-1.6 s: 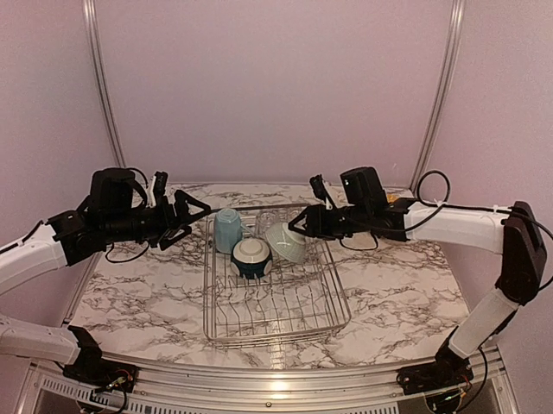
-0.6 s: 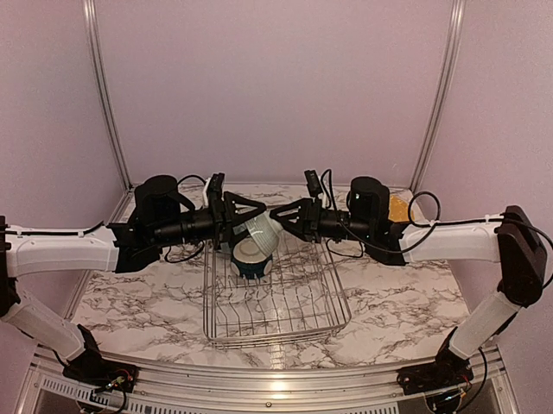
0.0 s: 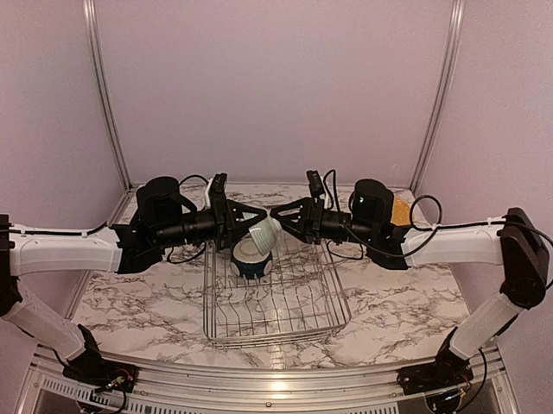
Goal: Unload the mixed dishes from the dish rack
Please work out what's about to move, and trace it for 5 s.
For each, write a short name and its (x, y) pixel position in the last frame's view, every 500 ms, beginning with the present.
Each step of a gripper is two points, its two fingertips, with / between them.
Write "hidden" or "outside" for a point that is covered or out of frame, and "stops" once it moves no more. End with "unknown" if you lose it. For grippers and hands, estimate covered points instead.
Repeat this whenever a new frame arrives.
pale green bowl: (263, 232) (204, 226) (149, 225) (131, 237) (138, 241) stops
clear drinking glass: (296, 227) (296, 227) (296, 227) (296, 227) (296, 227) (296, 227) (296, 227) (296, 227) (296, 227) (297, 223) (299, 209)
robot's left gripper: (264, 217)/(265, 215) (232, 213)/(233, 212) (161, 216)/(163, 216) (148, 241)/(150, 241) (151, 244)/(153, 244) (141, 241)/(161, 242) (132, 208)/(163, 200) (157, 228)/(178, 215) (170, 235)/(192, 222) (174, 236)/(197, 225) (177, 238)/(201, 226)
robot's right gripper: (271, 212)/(276, 221) (276, 208)/(292, 217) (284, 212)/(307, 215) (290, 221)/(319, 220) (293, 219)/(327, 216) (292, 226)/(324, 222) (285, 232)/(318, 222) (286, 219)/(314, 205) (287, 227)/(308, 216) (289, 226)/(308, 217) (293, 195)/(314, 190)

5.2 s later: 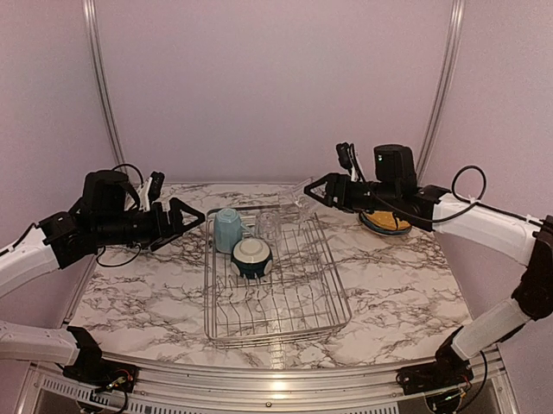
clear drinking glass: (299, 201) (303, 192) (297, 196) (291, 200) (288, 203) (198, 180) (130, 236) (126, 258) (127, 274) stops
robot's left gripper: (182, 232)/(204, 218) (219, 216)/(226, 194) (274, 203)/(274, 178) (282, 199)/(282, 190) (279, 195)/(279, 194) (198, 172)/(199, 171) (135, 241)/(136, 241) (134, 265)/(135, 265) (134, 273)/(140, 273) (125, 246)/(143, 246) (133, 202)/(157, 192)
robot's right gripper: (305, 190)/(319, 196) (318, 181)/(315, 194) (305, 188)/(302, 201) (301, 190)/(298, 203) (301, 188)/(296, 206) (309, 186)/(310, 204) (307, 191)/(312, 208) (306, 196)/(313, 211) (306, 195)/(313, 210) (304, 198)/(312, 213) (287, 202)/(302, 215)

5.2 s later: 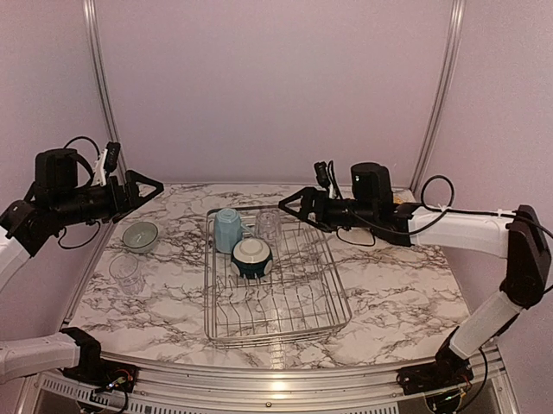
clear drinking glass: (268, 228) (268, 228) (268, 228) (268, 228) (276, 226) (289, 215) (298, 204) (294, 198) (281, 208) (276, 212) (274, 212)
robot's left gripper: (143, 200)/(162, 187) (142, 197)/(156, 184) (143, 202)/(157, 190) (151, 206)/(166, 192) (169, 210)/(185, 193) (192, 214)/(209, 195) (224, 212)/(231, 190) (270, 214)/(272, 194) (279, 209)/(279, 195) (280, 206)/(280, 201) (278, 203)/(278, 201)
robot's right gripper: (279, 205)/(297, 216) (258, 214)/(288, 213) (256, 227)/(286, 218) (259, 225)/(279, 220) (266, 218)/(288, 214) (284, 201)/(305, 202) (304, 188)/(314, 197) (303, 179)/(304, 190) (286, 192)/(286, 203) stops

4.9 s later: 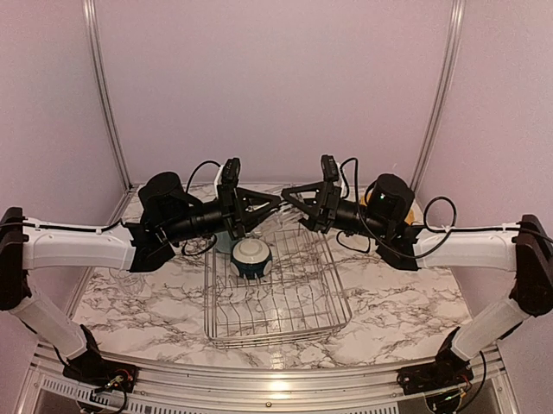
clear drinking glass: (276, 211) (245, 215) (170, 218) (125, 242) (124, 259) (124, 265) stops
robot's left gripper: (279, 203)/(279, 201) (253, 210)/(254, 208) (180, 206)/(183, 205) (126, 238)/(129, 238) (128, 256)/(131, 257) (130, 262)/(133, 262) (128, 263)/(136, 265) (121, 249)/(143, 252) (119, 223)/(146, 222) (128, 223)/(154, 217) (134, 225)/(160, 218)
robot's right gripper: (284, 192)/(284, 203) (298, 194)/(302, 209) (305, 199)/(312, 214) (302, 204)/(310, 219) (303, 203)/(311, 218) (303, 203)/(312, 218) (303, 203)/(311, 218) (302, 206)/(312, 221) (282, 208)/(303, 215) (259, 222)/(278, 214) (242, 233)/(255, 221)

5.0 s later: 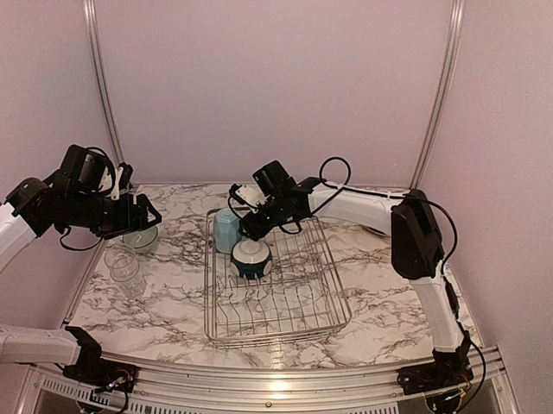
light blue mug: (229, 231) (228, 231) (225, 232) (230, 232) (253, 226) (269, 221) (274, 210) (266, 186) (259, 179) (255, 177) (247, 174)
dark teal and white bowl: (251, 259) (249, 262) (245, 265) (249, 265) (263, 266) stops
robot's left gripper: (134, 226)/(160, 219) (139, 229)/(165, 222) (156, 229)/(182, 221) (165, 215)/(189, 203) (171, 205)/(193, 189) (159, 211)/(179, 192) (168, 232)/(187, 212) (177, 231)/(194, 208) (174, 211)/(180, 184) (169, 209)/(171, 182) (203, 200)/(204, 173)
robot's right gripper: (242, 234)/(255, 222) (238, 241)/(246, 230) (239, 242)/(241, 239) (243, 243)/(245, 240) (269, 230)/(271, 227) (285, 237)/(288, 234) (282, 220)/(286, 218) (275, 204)/(278, 203) (263, 194)/(266, 195) (258, 196)/(260, 197) (249, 194)/(250, 195)

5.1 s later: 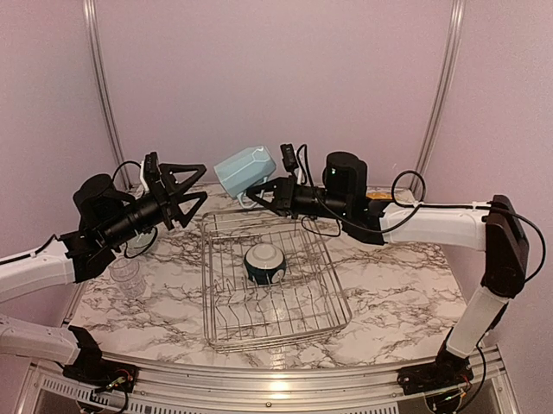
light blue mug: (245, 173) (234, 177) (224, 186) (202, 194) (163, 195) (137, 210) (136, 229) (145, 229) (164, 228) (170, 236) (170, 236)
robot's left gripper: (205, 195)/(204, 168) (217, 178)/(213, 161) (215, 177)/(214, 174) (197, 184)/(197, 182) (161, 182)/(162, 179) (140, 198)/(143, 196) (142, 222)/(145, 221) (159, 215)/(162, 215) (178, 222)/(181, 222) (181, 235)/(184, 235) (182, 234)/(185, 234)
robot's right gripper: (247, 193)/(249, 194) (236, 194)/(237, 196) (225, 207)/(226, 209) (219, 201)/(225, 211) (234, 196)/(248, 204) (261, 186)/(280, 193) (272, 190)/(297, 192) (281, 193)/(306, 194) (285, 190)/(311, 191) (289, 191)/(315, 192) (291, 192)/(317, 193)

